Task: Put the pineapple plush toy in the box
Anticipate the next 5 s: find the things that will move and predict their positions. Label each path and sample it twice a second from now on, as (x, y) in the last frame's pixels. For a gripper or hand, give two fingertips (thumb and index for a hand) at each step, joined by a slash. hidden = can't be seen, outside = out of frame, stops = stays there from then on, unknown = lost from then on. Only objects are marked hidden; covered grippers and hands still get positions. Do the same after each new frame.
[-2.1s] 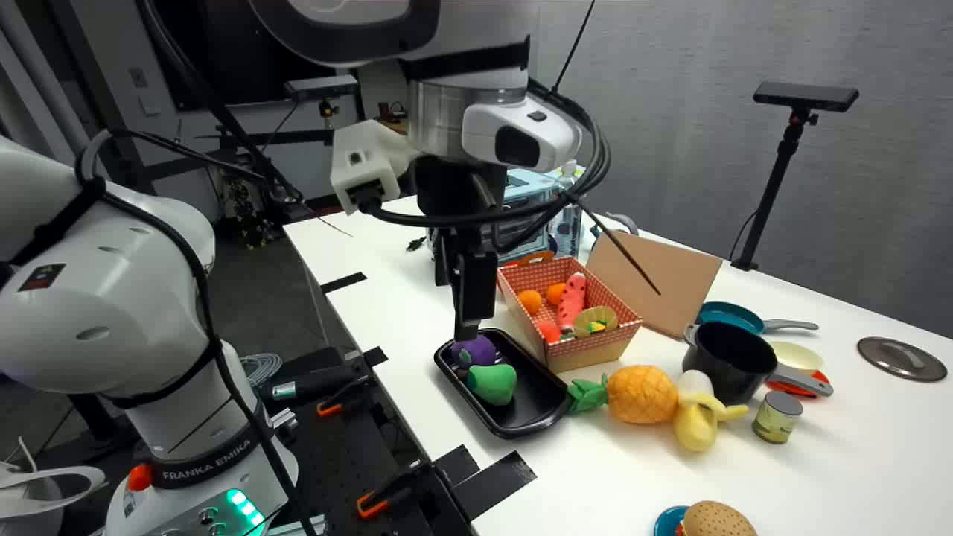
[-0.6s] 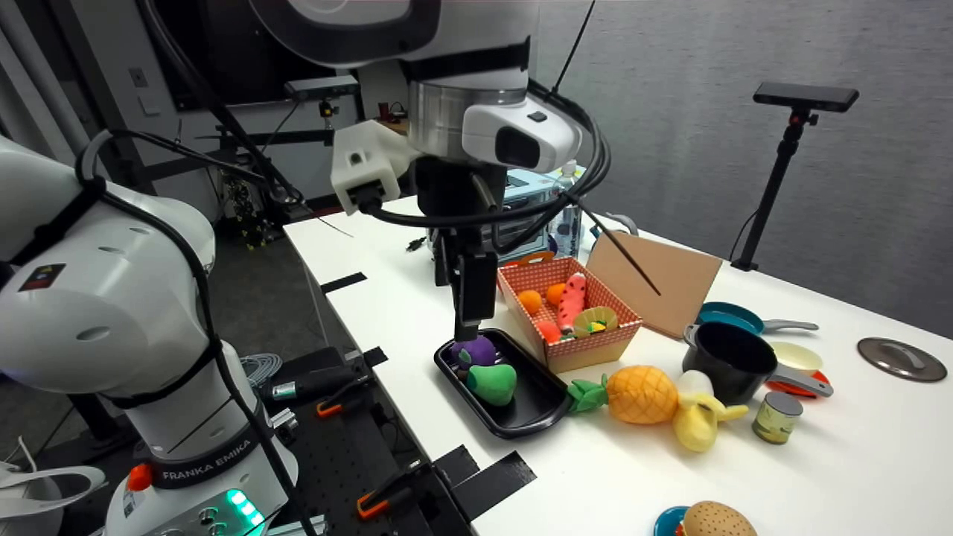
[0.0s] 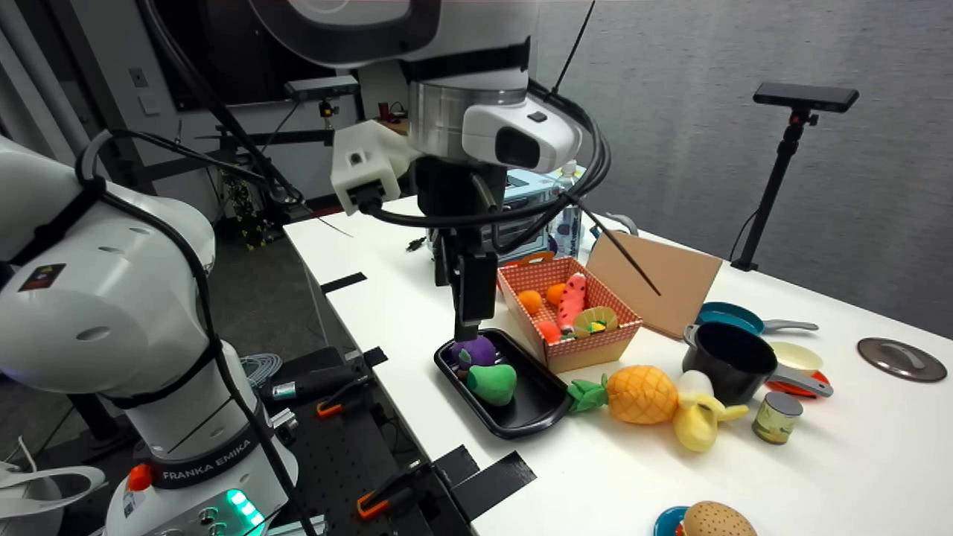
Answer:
gripper: (466, 338)/(446, 288) (466, 338)/(446, 288) (466, 338)/(446, 288) (466, 338)/(446, 288) (465, 340)/(445, 290) (465, 345)/(444, 296) (478, 362)/(444, 319) (478, 354)/(435, 325) (442, 298)/(407, 294) (434, 292)/(403, 289) (439, 294)/(411, 289)

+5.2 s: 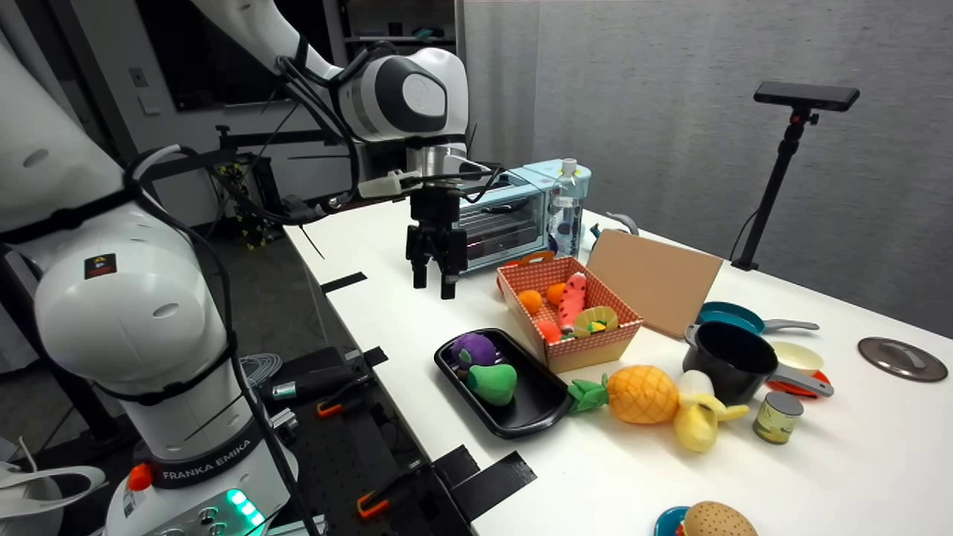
gripper: (449, 297)/(422, 288) (475, 308)/(454, 289) (499, 316)/(483, 288) (525, 316)/(510, 282) (532, 309)/(520, 274) (531, 309)/(519, 273) (562, 323)/(553, 283) (620, 353)/(611, 307) (645, 370)/(629, 326) (649, 366)/(629, 327) (669, 385)/(650, 344)

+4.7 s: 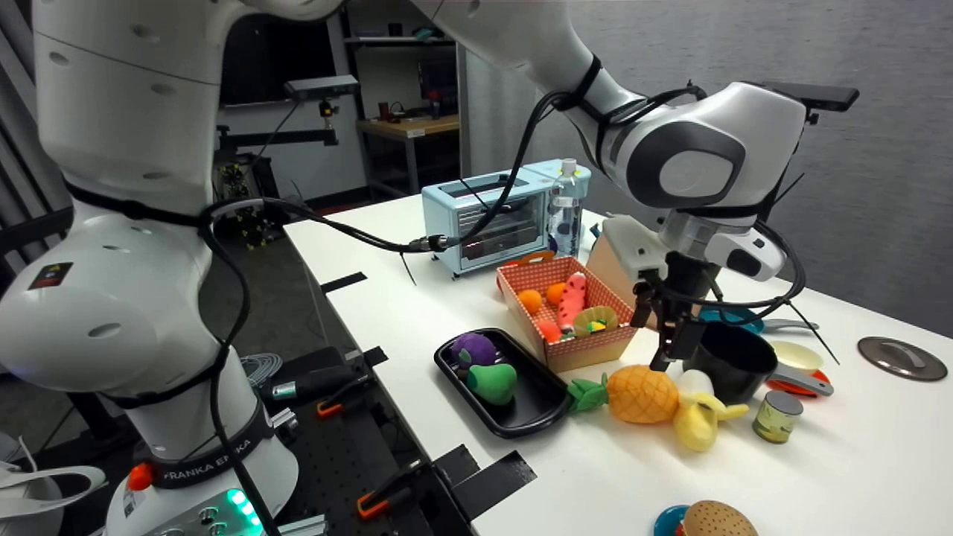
pineapple plush toy: (628, 395) (628, 395) (627, 395) (622, 391) (596, 359) (561, 310) (546, 282) (542, 282) (542, 296) (545, 317) (549, 326)
gripper: (655, 369)/(635, 330) (670, 396)/(652, 353) (643, 420)/(629, 377) (626, 424)/(619, 397) (603, 382)/(601, 374) (565, 321)/(563, 315) (557, 295)/(554, 290) (551, 293)/(548, 290) (559, 309)/(545, 296) (562, 332)/(542, 309) (558, 337)/(541, 317)

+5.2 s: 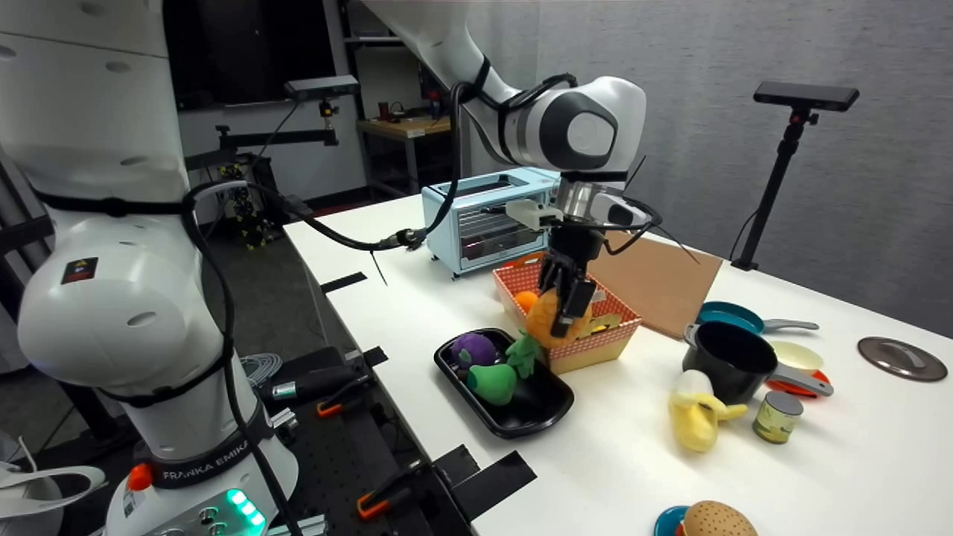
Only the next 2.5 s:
pineapple plush toy: (551, 328) (550, 312) (546, 293) (547, 287) (549, 295) (550, 307)
human hand: outside (6, 167)/(16, 173) (12, 173)/(25, 179) (19, 178)/(33, 186) outside outside
gripper: (558, 336)/(545, 321) (559, 319)/(552, 314) (551, 290)/(544, 287) (555, 287)/(542, 282) (563, 286)/(537, 279) (565, 286)/(539, 279)

